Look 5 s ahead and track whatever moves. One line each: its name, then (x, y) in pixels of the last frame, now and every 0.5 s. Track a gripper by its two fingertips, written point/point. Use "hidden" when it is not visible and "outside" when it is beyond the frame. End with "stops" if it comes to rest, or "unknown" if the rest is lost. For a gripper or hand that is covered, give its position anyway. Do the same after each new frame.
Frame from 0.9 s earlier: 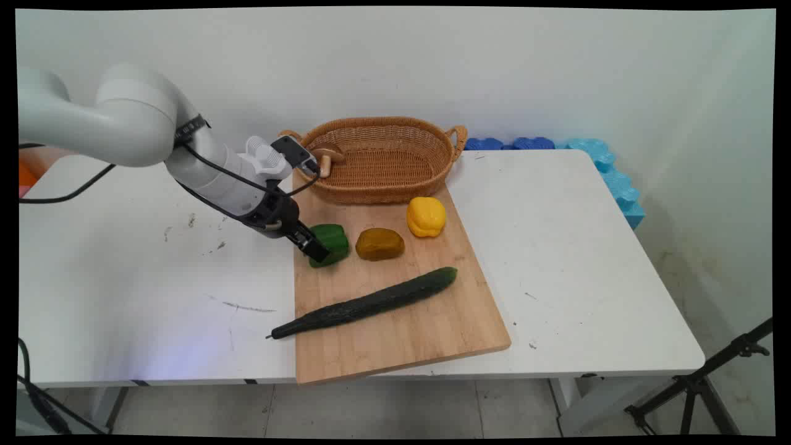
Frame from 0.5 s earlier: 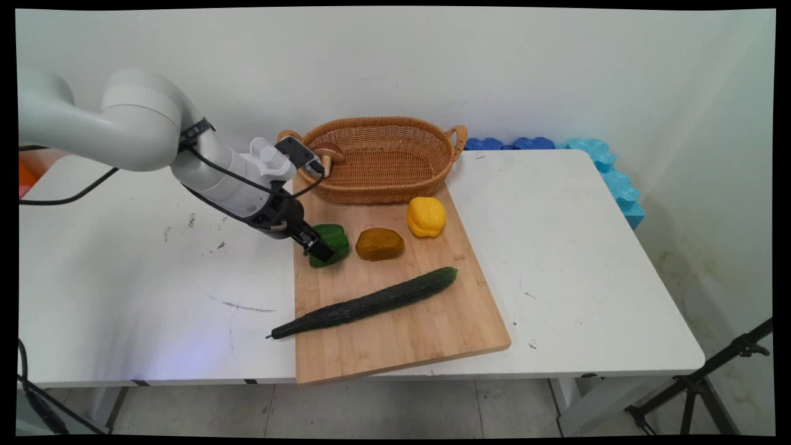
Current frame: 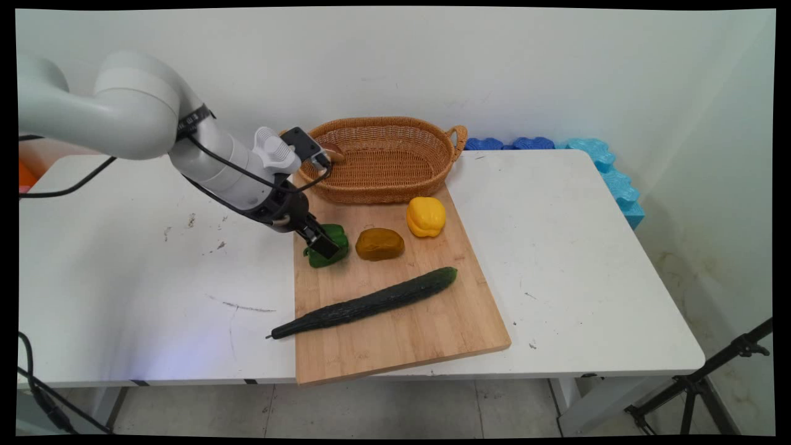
dark green cucumber: (367, 304) (367, 304) (367, 304) (367, 304) (367, 303) (364, 300) (370, 290) (376, 257) (376, 205) (373, 165) (366, 149)
robot gripper: (331, 257)/(339, 248) (347, 266)/(358, 257) (361, 290)/(374, 280) (368, 310)/(380, 297) (365, 318)/(376, 303) (364, 315)/(374, 299) (368, 305)/(376, 287) (372, 272)/(378, 253) (371, 219)/(377, 200) (368, 178)/(374, 160) (359, 161)/(366, 143)

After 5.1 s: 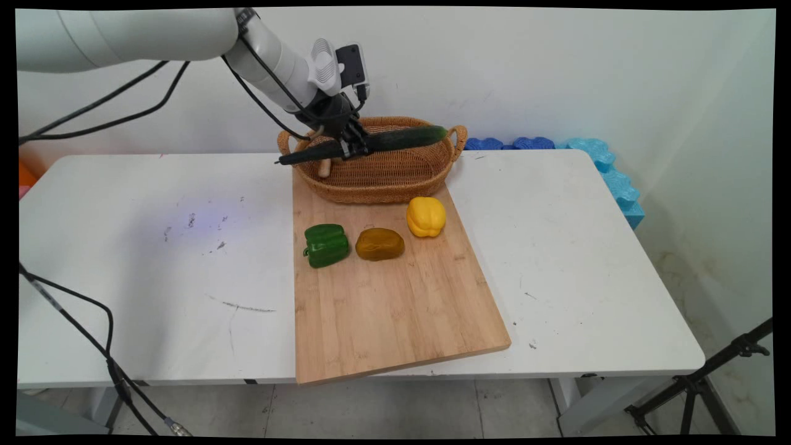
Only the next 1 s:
dark green cucumber: (365, 145) (364, 159) (363, 171)
robot gripper: (357, 156)/(363, 138) (357, 164)/(362, 149) (356, 171)/(361, 158)

